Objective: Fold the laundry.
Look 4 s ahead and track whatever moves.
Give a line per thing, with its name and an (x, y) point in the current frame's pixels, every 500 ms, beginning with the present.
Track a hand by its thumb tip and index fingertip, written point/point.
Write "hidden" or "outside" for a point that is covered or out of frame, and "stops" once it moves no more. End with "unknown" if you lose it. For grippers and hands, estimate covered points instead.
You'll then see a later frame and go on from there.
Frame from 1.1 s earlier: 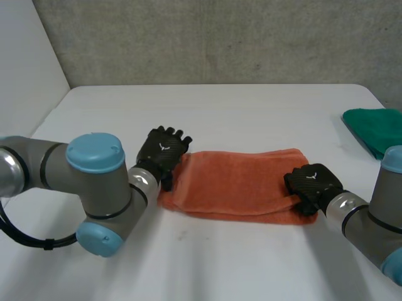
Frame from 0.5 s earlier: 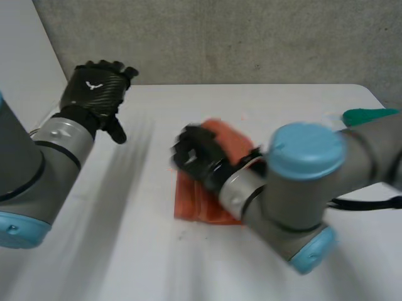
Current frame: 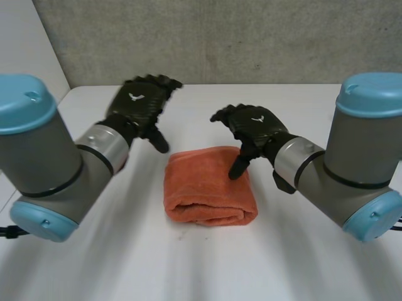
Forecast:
orange towel: (209, 186) (210, 186) (210, 186) (211, 182) (212, 176) (225, 168) (284, 150) (343, 133) (391, 119)
left black-gloved robot hand: (165, 150)/(181, 85) (171, 179)/(193, 121) (177, 166)/(207, 102) (179, 151)/(212, 80) (180, 152)/(213, 81) (180, 153)/(213, 83) (180, 155)/(212, 86) (179, 157)/(211, 89) (178, 159)/(210, 91)
right black-gloved robot hand: (232, 177)/(212, 120) (249, 190)/(229, 138) (242, 218)/(220, 163) (230, 223)/(211, 172) (227, 206)/(213, 168) (224, 192)/(214, 165) outside outside outside

